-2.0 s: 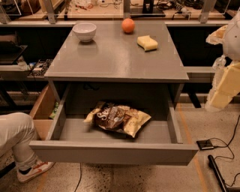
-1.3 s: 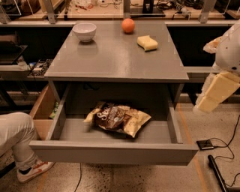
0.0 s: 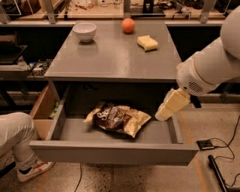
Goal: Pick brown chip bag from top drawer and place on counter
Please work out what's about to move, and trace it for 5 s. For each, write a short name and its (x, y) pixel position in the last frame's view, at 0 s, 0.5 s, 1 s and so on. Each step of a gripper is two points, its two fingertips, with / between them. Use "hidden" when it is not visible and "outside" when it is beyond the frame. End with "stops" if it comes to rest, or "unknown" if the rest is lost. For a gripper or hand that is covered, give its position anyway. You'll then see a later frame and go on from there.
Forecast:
brown chip bag: (118, 119) (118, 119) (118, 119) (118, 119) (118, 119) (118, 118) (118, 118) (121, 118) (127, 117) (135, 115) (141, 111)
robot gripper: (159, 118)/(177, 68) (134, 127)/(155, 84) (126, 127)/(146, 91) (124, 125)/(142, 94) (120, 127)/(136, 97) (117, 130)/(133, 102) (117, 132)/(131, 106) (126, 126)/(133, 115) (138, 119)/(142, 112) (145, 110)/(148, 105) (151, 107)/(154, 101)

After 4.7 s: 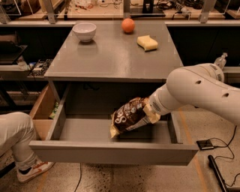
brown chip bag: (135, 115) (145, 109) (150, 102) (153, 94) (151, 80) (147, 64) (144, 55) (141, 52) (140, 56) (138, 59) (137, 60)
robot gripper: (145, 110)/(149, 105) (154, 105)/(157, 99) (159, 97)/(162, 91) (161, 87)/(165, 81) (160, 69)/(162, 63) (155, 47)/(157, 41) (151, 34)/(154, 29) (150, 30)/(152, 25) (150, 37)/(153, 32) (149, 41)/(152, 36) (146, 44)/(152, 35)

